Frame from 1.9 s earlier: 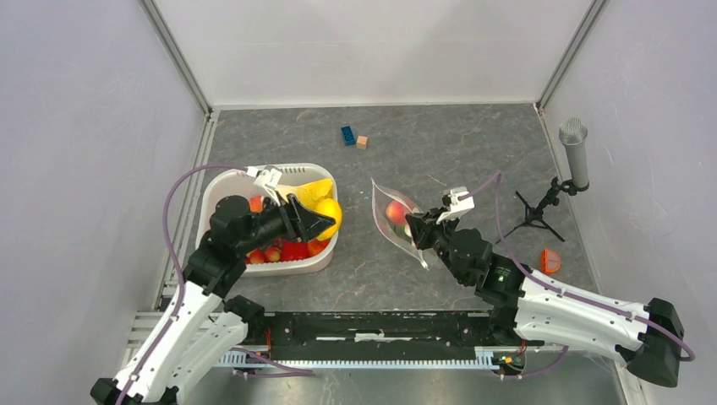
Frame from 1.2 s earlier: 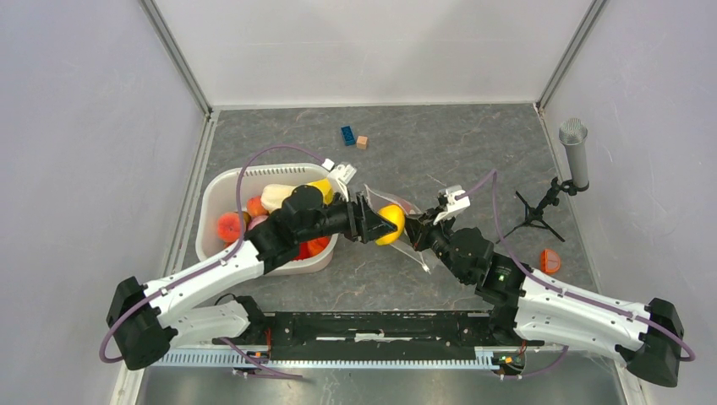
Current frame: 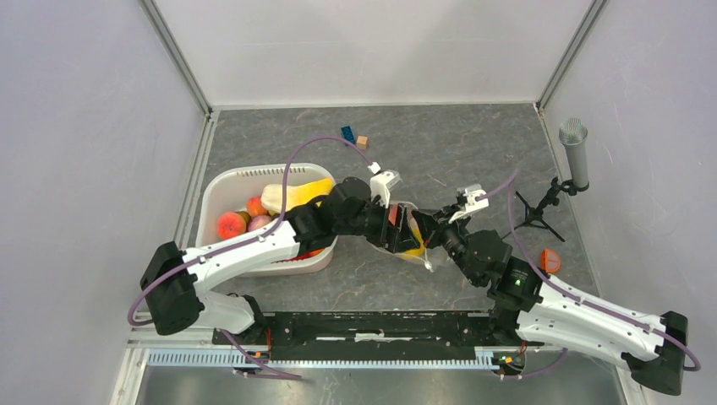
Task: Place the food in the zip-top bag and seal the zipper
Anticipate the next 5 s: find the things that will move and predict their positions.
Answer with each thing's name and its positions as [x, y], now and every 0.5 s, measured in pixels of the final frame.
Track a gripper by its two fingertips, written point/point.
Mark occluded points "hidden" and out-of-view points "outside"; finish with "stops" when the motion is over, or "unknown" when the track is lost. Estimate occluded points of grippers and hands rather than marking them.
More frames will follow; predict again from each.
clear zip-top bag: [406, 233] [429, 228] [415, 228] [408, 229] [403, 230] stops
yellow lemon: [410, 241] [434, 251] [439, 251] [434, 250] [427, 250] stops
robot's left gripper: [400, 234]/[419, 244] [382, 215]/[402, 233] [296, 217]/[328, 221] [257, 224]/[289, 215] [231, 229]/[256, 207] [222, 237]/[243, 212] [230, 241]/[241, 222] [218, 236]/[232, 210] [224, 239]/[239, 213] [228, 233]/[236, 218] [226, 225]/[234, 210]
robot's right gripper: [414, 209]/[415, 209] [446, 209]/[447, 209] [431, 208]/[432, 208] [409, 209]/[410, 209] [414, 209]/[415, 208] stops

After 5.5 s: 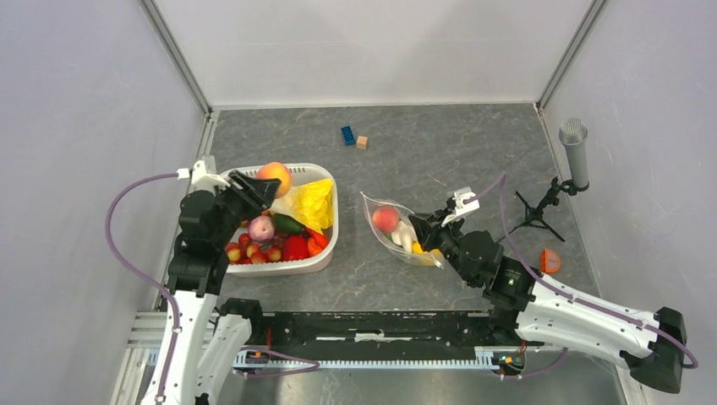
clear zip-top bag: [400, 230] [402, 232] [407, 234] stops
orange peach: [273, 179] [338, 195] [385, 217] [397, 217] [408, 240] stops
dark green avocado: [288, 224] [288, 224] hidden hidden hidden hidden hidden [288, 224] [288, 224] [275, 215] [268, 204]
robot's left gripper: [267, 186]/[278, 180] [322, 193]/[328, 197] [379, 219]/[386, 227] [384, 214]/[393, 220] [390, 222]/[403, 237] [357, 202]/[378, 221] [275, 219]/[306, 215] [269, 235]/[292, 223] [277, 233]/[297, 220] [273, 228]/[285, 219] [263, 220]/[276, 211]
robot's right gripper: [411, 214]/[412, 213] [403, 211]/[404, 211] [408, 208]/[408, 208] [416, 207]/[416, 207] [420, 206]/[420, 206] stops

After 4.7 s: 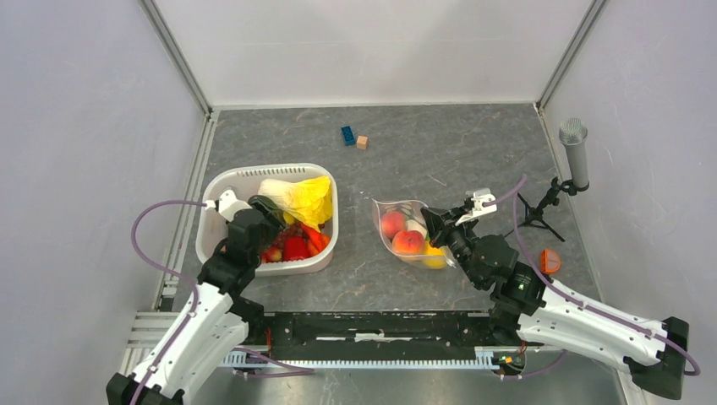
clear zip-top bag: [411, 234] [410, 234] [408, 235] [409, 236] [411, 237] [410, 238] [414, 238] [432, 231] [423, 231] stops
yellow lemon: [434, 255] [432, 255] [432, 256] [431, 256] [430, 256] [429, 255] [433, 256] [449, 259] [450, 258] [444, 258] [441, 257]
orange peach: [408, 245] [408, 244] [406, 245] [405, 246] [405, 246] [404, 247] [404, 251] [426, 243] [424, 241] [418, 243] [415, 244]
dark green avocado: [266, 209] [270, 200] [315, 189] [352, 205] [389, 222] [396, 228] [409, 239] [441, 233] hidden hidden [427, 224]
robot's left gripper: [266, 220]/[278, 211] [273, 212]/[286, 205] [318, 201]/[327, 205] [370, 229]/[375, 239] [386, 235]/[393, 244] [388, 241]/[397, 249] [389, 237]/[403, 250] [357, 212]/[376, 229] [292, 209]/[324, 211] [260, 233]/[289, 221] [241, 242]/[267, 222]
robot's right gripper: [423, 207]/[423, 207] [423, 207]/[423, 207] [418, 209]/[418, 209] [412, 211]/[412, 211] [410, 211]/[410, 211] [410, 211]/[410, 211] [417, 208]/[417, 208] [457, 201]/[457, 201] [425, 206]/[425, 206] [426, 204]/[426, 204] [431, 204]/[431, 204]

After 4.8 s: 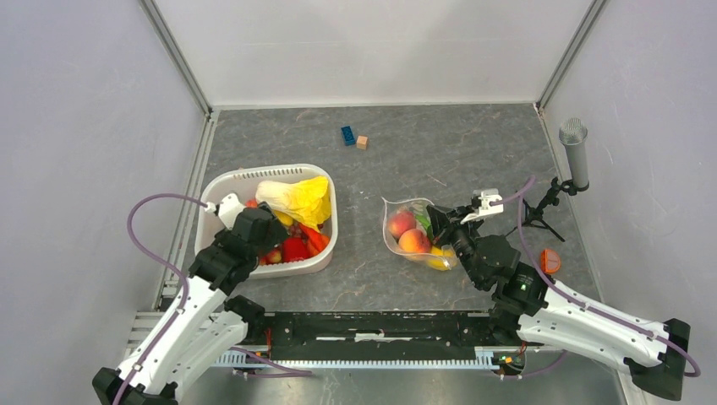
purple onion: hidden hidden hidden hidden [259, 201] [299, 196] [342, 210] [383, 224] [404, 232] [412, 248] [435, 254]
robot's left gripper: [254, 245]/[280, 226] [240, 246]/[264, 225] [247, 245]/[264, 228] [240, 231]/[251, 217] [253, 215]/[267, 205] [294, 199]/[307, 199] [328, 208]/[336, 214] [376, 225]/[385, 233] [389, 233]/[399, 243] [380, 222]/[400, 239] [315, 211]/[345, 219]
robot's right gripper: [429, 205]/[429, 205] [433, 203]/[434, 203] [432, 204]/[432, 204] [430, 205]/[430, 205] [428, 206]/[428, 206] [424, 208]/[424, 208] [417, 210]/[418, 210] [416, 210]/[416, 210] [417, 209]/[417, 209] [420, 208]/[420, 208] [441, 207]/[441, 207]

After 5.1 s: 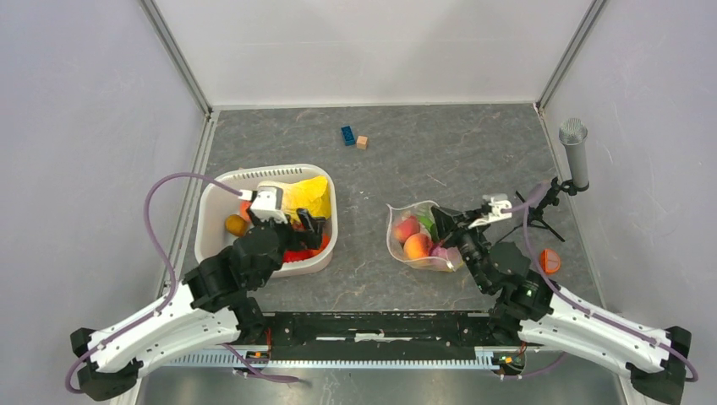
yellow napa cabbage: [296, 198] [296, 198] [296, 198] [296, 198] [296, 196] [295, 192] [295, 189] [295, 188] [295, 187] [294, 182] [283, 175]
robot's left gripper: [292, 215]/[323, 217] [256, 234]/[287, 226] [239, 236]/[265, 217] [235, 226]/[254, 205] [237, 224]/[253, 202] [248, 215]/[255, 204] [251, 198]/[252, 197] [255, 200]/[268, 184] [276, 204]/[290, 185] [283, 194]/[295, 175] [272, 186]/[278, 177]

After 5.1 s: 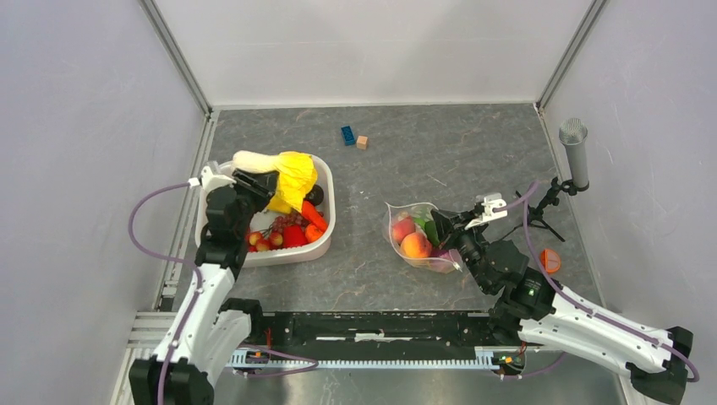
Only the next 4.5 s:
clear zip-top bag: [422, 237] [419, 237] [415, 237] [414, 240] [405, 243] [403, 243] [398, 239] [398, 232] stops
orange peach: [414, 246] [412, 248] [409, 248] [407, 252] [401, 259] hidden hidden hidden hidden hidden
dark green avocado: [431, 230] [428, 230] [425, 229] [420, 233] [414, 237] hidden hidden hidden hidden hidden
purple onion: [441, 256] [439, 256] [436, 256] [433, 257] [424, 257] [419, 255] hidden hidden hidden hidden
yellow napa cabbage: [280, 173] [324, 198] [359, 228] [363, 233] [375, 276] [387, 273] [389, 262] [387, 253] [375, 240] [373, 240]
robot's left gripper: [268, 181]/[274, 173] [302, 182]/[308, 180] [351, 224]/[355, 230] [356, 222]/[361, 233] [371, 267]/[373, 275] [379, 265]/[385, 264] [377, 257]/[385, 253] [378, 245]/[387, 239] [365, 230]/[374, 224] [364, 228]/[373, 224]
robot's right gripper: [432, 209]/[433, 209] [423, 209]/[424, 209] [416, 209]/[416, 208] [414, 210]/[415, 210] [410, 210]/[410, 210] [406, 216]/[406, 216] [402, 223]/[402, 223] [398, 235]/[398, 235] [390, 242]/[390, 242] [392, 233]/[392, 233]

